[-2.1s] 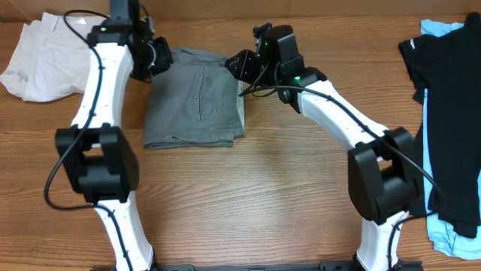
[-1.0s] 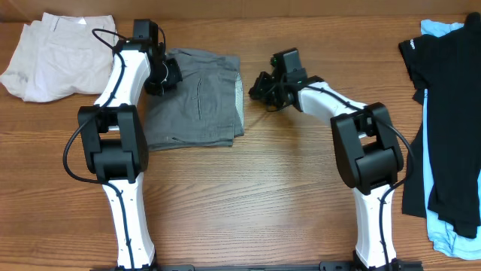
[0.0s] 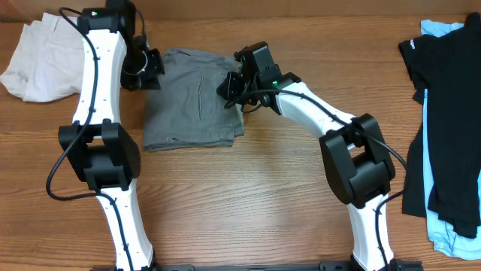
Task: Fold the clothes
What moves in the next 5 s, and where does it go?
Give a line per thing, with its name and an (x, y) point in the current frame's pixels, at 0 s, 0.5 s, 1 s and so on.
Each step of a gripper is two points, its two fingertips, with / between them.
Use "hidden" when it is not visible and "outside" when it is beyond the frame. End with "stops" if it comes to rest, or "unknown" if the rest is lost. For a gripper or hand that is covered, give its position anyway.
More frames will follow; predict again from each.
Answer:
folded grey shorts: (194, 99) (194, 99) (191, 101) (191, 101) (191, 101) (191, 101) (192, 100) (193, 98) (162, 75) (136, 60) (116, 48)
robot's left gripper: (160, 88)/(161, 88) (177, 115)/(177, 115) (170, 120)/(170, 120) (122, 95)/(154, 83) (131, 111)/(152, 100) (138, 108)/(159, 98) (159, 101)/(163, 99) (160, 90)/(160, 90) (131, 61)/(132, 61) (106, 47)/(106, 47) (86, 19)/(87, 19)
robot's right gripper: (219, 91)/(222, 92) (231, 102)/(233, 103) (243, 110)/(243, 110) (278, 74)/(308, 90) (289, 84)/(322, 96) (289, 84)/(322, 97) (290, 84)/(323, 97) (290, 84)/(323, 97) (290, 86)/(323, 98) (292, 92)/(325, 104) (292, 95)/(326, 107)

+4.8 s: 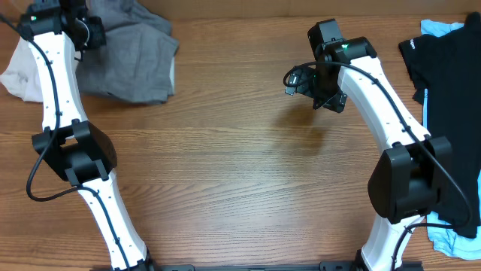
folded grey shorts: (125, 51) (101, 42) (84, 34) (71, 38) (64, 52) (60, 52) (62, 52) (64, 51) (64, 51) (63, 54) (62, 56)
robot's left gripper: (97, 36)/(97, 36) (66, 13)/(66, 13) (40, 10)/(40, 10) (40, 29)/(45, 28) outside/(23, 67) (20, 36)/(20, 36) (17, 24)/(17, 24) (45, 75)/(45, 75) (25, 32)/(25, 31) (66, 12)/(66, 12) (84, 37)/(84, 37)
robot's right gripper: (292, 93)/(326, 105) (293, 96)/(326, 108) (293, 99)/(327, 110) (294, 101)/(328, 113) (294, 101)/(328, 113) (294, 101)/(328, 112) (296, 106)/(330, 118) (298, 115)/(334, 126) (298, 115)/(334, 126) (300, 119)/(335, 129) (300, 119)/(336, 130)

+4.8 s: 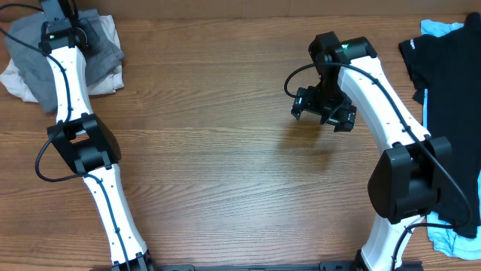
robot's left gripper: (80, 36)/(80, 36) (80, 34)/(80, 34) (41, 5)/(41, 5) (59, 54)/(62, 53) (61, 35)/(62, 34) (96, 44)/(96, 44) (101, 48)/(101, 48) (69, 16)/(69, 16) (68, 45)/(69, 45) (58, 29)/(72, 22) (53, 14)/outside
robot's right gripper: (300, 119)/(336, 130) (299, 118)/(335, 129) (299, 117)/(335, 127) (300, 121)/(336, 131) (300, 120)/(336, 130) (299, 119)/(335, 129) (299, 117)/(335, 128) (299, 118)/(335, 129) (300, 121)/(336, 131) (299, 119)/(335, 129) (305, 105)/(343, 116)

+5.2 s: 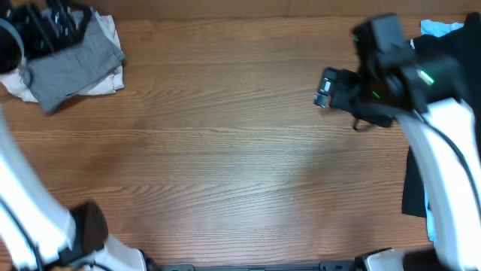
robot's left gripper: (47, 27)/(87, 12) (49, 130)/(121, 139) (88, 263)/outside (83, 261)/(162, 268) stops
robot's right gripper: (320, 96)/(363, 110) (351, 134)/(398, 150) (376, 142)/(414, 161) (359, 127)/(397, 146) (350, 124)/(388, 143) (346, 136)/(386, 154) (379, 138)/(415, 162) (366, 142)/(402, 153) (350, 148)/(387, 149) (351, 151)/(388, 152) (350, 151)/(388, 152)

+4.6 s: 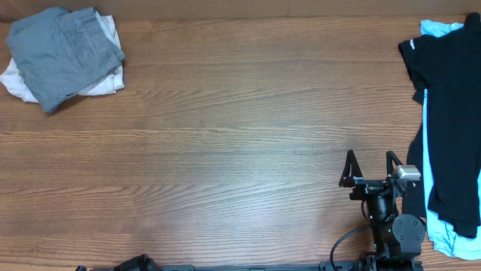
robot's left gripper: (82, 261)/(161, 267) (82, 261)/(161, 267) (82, 261)/(161, 267) (86, 252)/(160, 256) (96, 174)/(152, 180) (126, 157)/(164, 155) (126, 163)/(161, 156) (126, 160)/(166, 159) stops

